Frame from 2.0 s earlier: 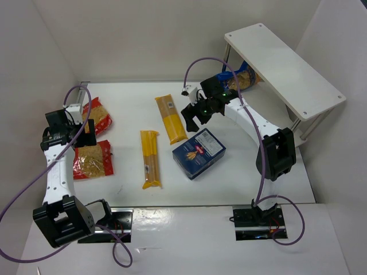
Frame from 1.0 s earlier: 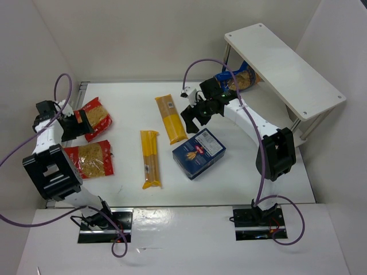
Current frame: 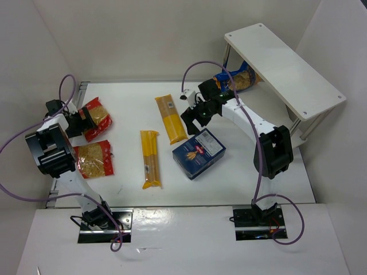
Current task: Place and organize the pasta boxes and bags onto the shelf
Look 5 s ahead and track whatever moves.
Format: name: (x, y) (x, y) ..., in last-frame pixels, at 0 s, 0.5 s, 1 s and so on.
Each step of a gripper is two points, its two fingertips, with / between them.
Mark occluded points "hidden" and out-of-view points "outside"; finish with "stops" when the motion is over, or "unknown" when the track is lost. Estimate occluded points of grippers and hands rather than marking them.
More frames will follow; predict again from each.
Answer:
red pasta bag: (92, 120) (95, 116) (111, 119) (125, 127) (139, 138) (137, 139) (137, 142) (135, 142) (134, 135) (136, 122) (142, 119)
robot's left gripper: (82, 134)/(97, 127) (91, 127)/(97, 124) (111, 122)/(112, 122) (124, 129)/(124, 129) (138, 141)/(139, 142) (135, 142)/(136, 143) (133, 145)/(135, 146) (132, 145)/(133, 146) (132, 137)/(133, 138) (134, 122)/(135, 123) (141, 120)/(142, 121)
robot's right gripper: (189, 134)/(198, 122) (189, 134)/(199, 122) (186, 129)/(195, 117) (178, 131)/(180, 125) (174, 135)/(172, 133) (169, 137)/(167, 138) (160, 138)/(157, 138) (153, 149)/(152, 151) (147, 138)/(145, 139) (147, 128)/(146, 129) (149, 122)/(148, 123)

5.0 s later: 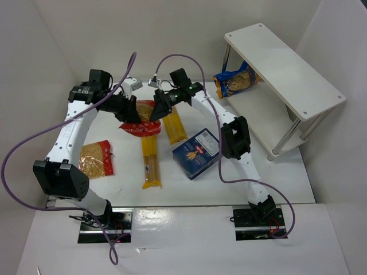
red pasta bag: (142, 119) (147, 118) (161, 110) (177, 107) (202, 117) (220, 101) (230, 90) (240, 89) (249, 90) (250, 93) (250, 90)
robot's left gripper: (141, 121)/(142, 121) (139, 121)/(146, 126) (103, 119)/(121, 125) (93, 130)/(112, 132) (91, 133)/(111, 134) (90, 134)/(109, 135) (88, 135)/(107, 135) (88, 135)/(107, 136) (86, 135)/(106, 136) (83, 135)/(103, 135) (80, 136)/(100, 135)
robot's right gripper: (149, 122)/(148, 123) (149, 120)/(149, 120) (167, 109)/(168, 108) (177, 102)/(180, 100) (204, 115)/(207, 112) (219, 104)/(222, 101) (230, 99)/(232, 95) (242, 95)/(244, 91) (249, 94)/(251, 90) (251, 97)/(252, 94) (250, 93)/(252, 90)

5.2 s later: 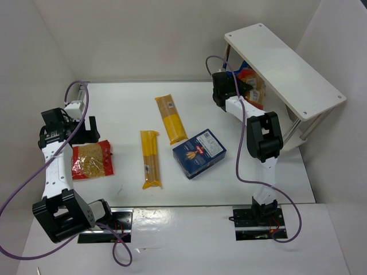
red pasta bag: (251, 89) (247, 92) (245, 94) (245, 94) (245, 94) (245, 94) (248, 94) (253, 95) (256, 96) stops
robot's right gripper: (247, 93)/(252, 86) (241, 94)/(251, 83) (225, 100)/(236, 87) (223, 99)/(225, 97) (226, 101)/(226, 101) (231, 104)/(231, 104) (238, 103)/(238, 103) (247, 101)/(247, 101) (222, 100)/(222, 100) (189, 136)/(196, 122) (192, 147)/(200, 134)

